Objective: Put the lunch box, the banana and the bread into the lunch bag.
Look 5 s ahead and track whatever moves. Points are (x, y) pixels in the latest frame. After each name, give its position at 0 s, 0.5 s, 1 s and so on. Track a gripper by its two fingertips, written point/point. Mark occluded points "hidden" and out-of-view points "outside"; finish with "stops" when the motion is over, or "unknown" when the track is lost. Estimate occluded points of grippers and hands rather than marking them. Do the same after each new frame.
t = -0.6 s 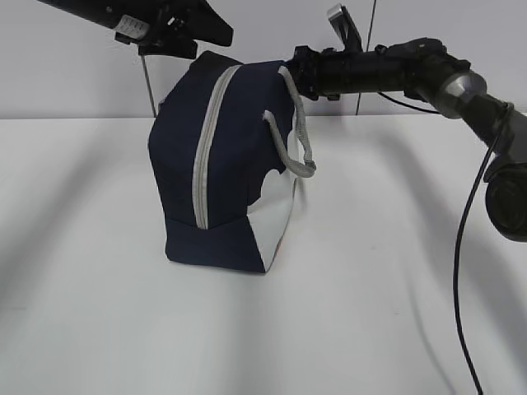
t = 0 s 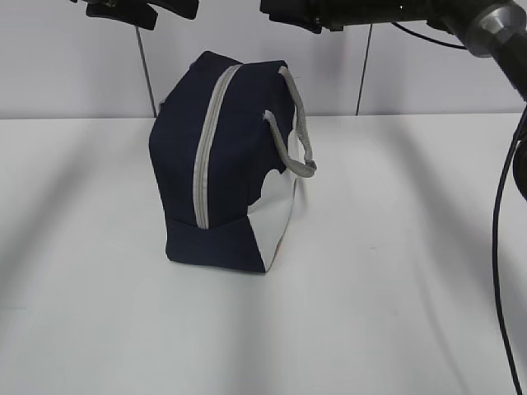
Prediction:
robot's left gripper: (162, 21)/(193, 11) (142, 40)/(174, 33) (122, 71)/(153, 66) (95, 87)/(127, 82) (34, 145)/(69, 142) outside outside stops
robot's right gripper: (266, 6)/(273, 13) outside (285, 3)/(293, 17) (311, 24)/(321, 38) (373, 60)/(387, 72) (412, 67)/(428, 78) (444, 82)/(461, 92) (518, 80)/outside outside outside outside

